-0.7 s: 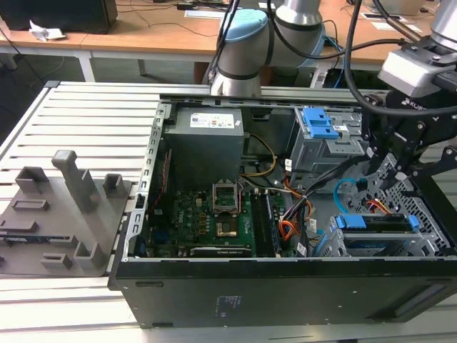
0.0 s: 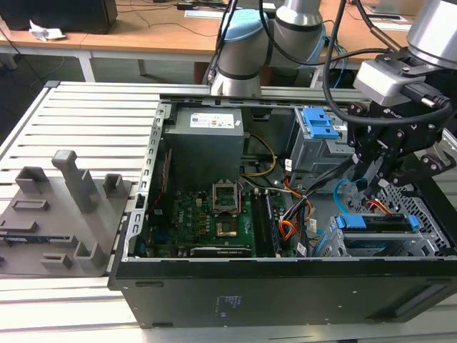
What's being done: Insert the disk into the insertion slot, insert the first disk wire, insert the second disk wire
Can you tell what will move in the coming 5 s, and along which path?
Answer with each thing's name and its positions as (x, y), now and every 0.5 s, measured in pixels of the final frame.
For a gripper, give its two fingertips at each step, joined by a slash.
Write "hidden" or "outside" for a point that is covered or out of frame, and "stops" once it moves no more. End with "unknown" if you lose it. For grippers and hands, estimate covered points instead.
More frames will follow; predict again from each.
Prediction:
blue SATA data cable: (346, 194) (346, 194) (345, 194) (345, 194) (345, 196) (347, 201) (348, 202) (348, 201) (349, 201) (352, 200) (356, 200)
gripper: (354, 180)/(367, 193) (350, 181)/(363, 194) (353, 185)/(358, 190) (354, 186)/(357, 189) (358, 193)/(361, 196) (363, 204)/(367, 208) (362, 206)/(365, 210) (362, 206)/(365, 210) (362, 206)/(364, 210) (362, 206)/(364, 210) (369, 207)/(371, 210)

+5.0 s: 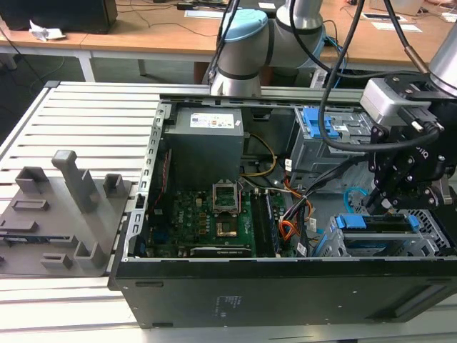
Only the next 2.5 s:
gripper: (369, 207)/(371, 210) (373, 209)/(376, 213) (373, 212)/(375, 216) (373, 214)/(375, 218) (372, 215)/(374, 219) (374, 209)/(379, 217)

